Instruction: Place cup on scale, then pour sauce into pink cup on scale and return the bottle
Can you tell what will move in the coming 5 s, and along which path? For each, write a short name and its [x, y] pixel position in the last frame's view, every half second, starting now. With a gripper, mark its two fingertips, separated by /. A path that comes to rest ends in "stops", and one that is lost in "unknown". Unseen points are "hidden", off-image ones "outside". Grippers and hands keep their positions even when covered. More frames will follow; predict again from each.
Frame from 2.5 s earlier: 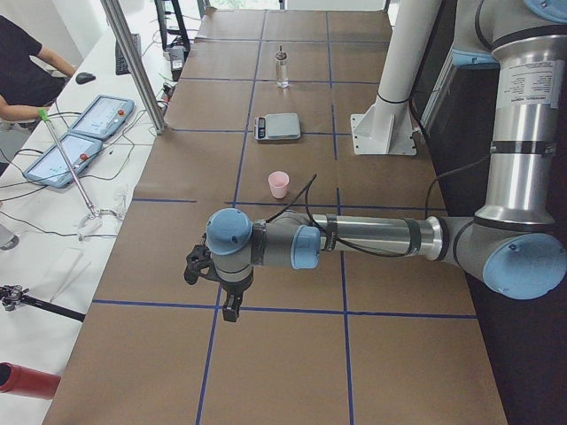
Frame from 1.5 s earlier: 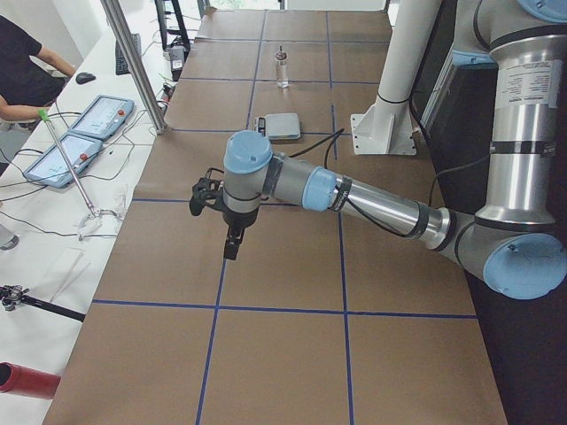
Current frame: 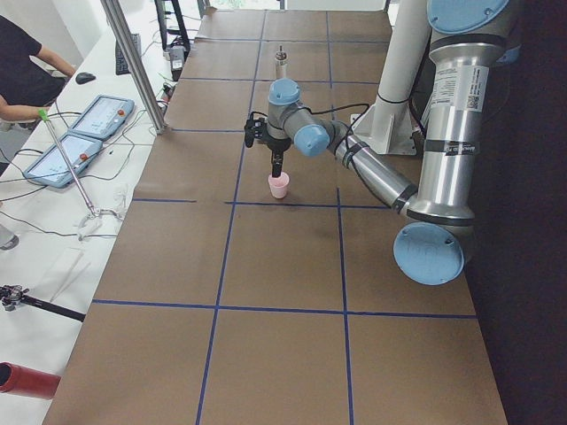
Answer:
pink cup: [278, 184] [278, 184] [278, 184] [279, 182] [281, 179] [283, 173] [284, 131] [281, 122] [277, 113] stops
robot's left gripper: [275, 178]/[277, 156] [279, 192]/[277, 173] [283, 197]/[280, 178] [281, 198]/[278, 180] [282, 196]/[281, 187] [286, 179]/[286, 178] [288, 136]/[288, 135] [280, 113]/[280, 113] [283, 116]/[282, 116] stops

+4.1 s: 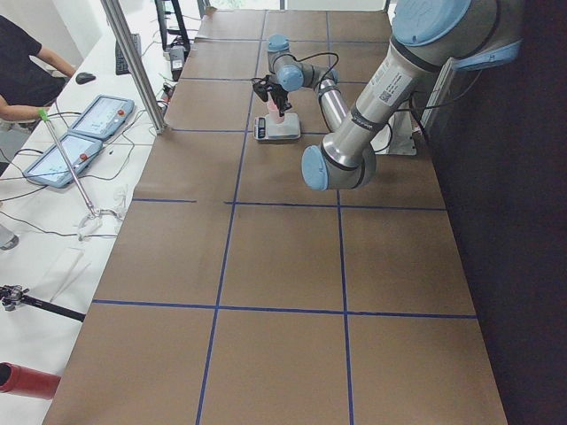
robot's left gripper: [283, 117]/[282, 116] [283, 119]/[283, 119] [284, 121]/[282, 118] [290, 111]/[282, 99] [287, 106]/[280, 92] [273, 113]/[268, 96] [262, 124]/[261, 108] [252, 133]/[253, 116] [240, 154]/[248, 138] [223, 194]/[244, 179] [221, 240]/[245, 223]
robot's right gripper: outside outside outside outside outside [291, 9]/[292, 3] [304, 23]/[304, 17] [308, 41]/[308, 33] [302, 52]/[301, 44] [297, 60]/[296, 51] [293, 65]/[292, 56]

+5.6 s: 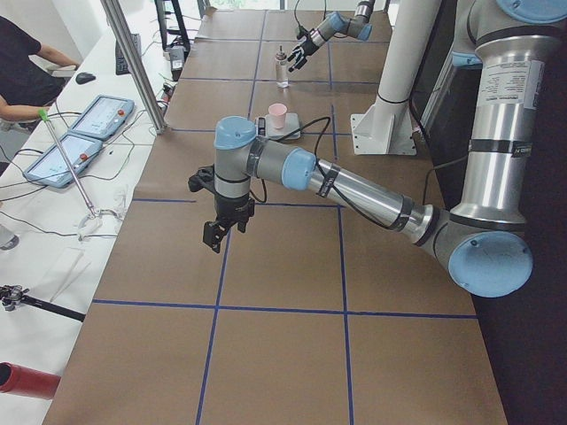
clear glass sauce bottle: [282, 69] [282, 69] [282, 69] [282, 69] [282, 69] [277, 65] [272, 60] [268, 56] [263, 53] [263, 54] [266, 59]
robot's left gripper: [217, 251]/[241, 233] [218, 258]/[242, 239] [219, 260]/[242, 240] [218, 261]/[241, 242] [217, 261]/[240, 242] [216, 259]/[239, 240] [214, 258]/[238, 239] [216, 261]/[240, 242] [228, 287]/[249, 263] [235, 308]/[255, 281] [237, 310]/[256, 283]
robot's right gripper: [290, 71]/[288, 61] [288, 73]/[286, 63] [286, 76]/[284, 66] [283, 76]/[281, 65] [281, 76]/[279, 65] [278, 76]/[277, 67] [272, 70]/[270, 62] [262, 66]/[261, 57] [259, 64]/[256, 53] [259, 60]/[255, 46] [266, 70]/[262, 55]

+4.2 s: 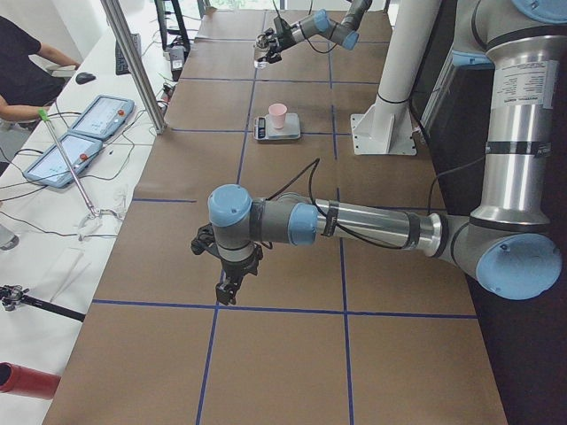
clear glass sauce bottle: [261, 51] [264, 56] [267, 61] [269, 66] [269, 69] stops
robot's left gripper: [233, 301]/[253, 274] [236, 309]/[256, 282] stops
robot's right gripper: [258, 61]/[255, 49] [263, 64]/[259, 50] [268, 73]/[264, 58] [267, 75]/[264, 61] [265, 78]/[262, 64] [263, 80]/[260, 67] [261, 78]/[258, 67] [260, 76]/[258, 66] stops

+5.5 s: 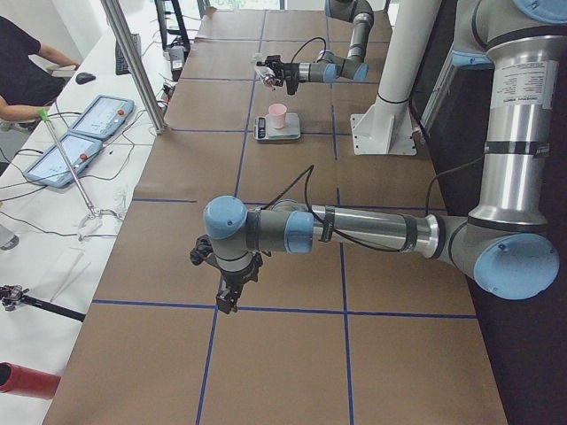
clear glass sauce bottle: [265, 73] [266, 75] [266, 77] [269, 76] [272, 70] [271, 64] [271, 57] [272, 59] [274, 62] stops
robot's left gripper: [234, 309]/[254, 281] [234, 308]/[254, 281] [235, 309]/[255, 282] [234, 306]/[253, 279] [231, 301]/[252, 275] [230, 298]/[250, 272] [229, 296]/[250, 270] stops
robot's right gripper: [260, 77]/[257, 65] [260, 80]/[258, 67] [262, 86]/[260, 71] [264, 86]/[262, 73] [269, 78]/[268, 67] [270, 70]/[270, 60] [267, 64]/[268, 56] [268, 66]/[270, 60] [269, 68]/[272, 61] stops

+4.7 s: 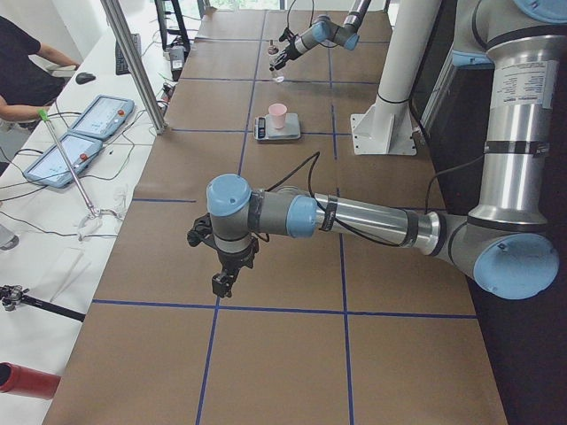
robot's right gripper: [271, 70]/[274, 63] [272, 71]/[275, 64] [272, 71]/[275, 64] [272, 71]/[276, 62] [273, 71]/[278, 61] [278, 73]/[282, 63] [289, 73]/[293, 63] [309, 72]/[313, 62] [321, 58]/[325, 49] [306, 31]/[310, 24] [280, 6]/outside

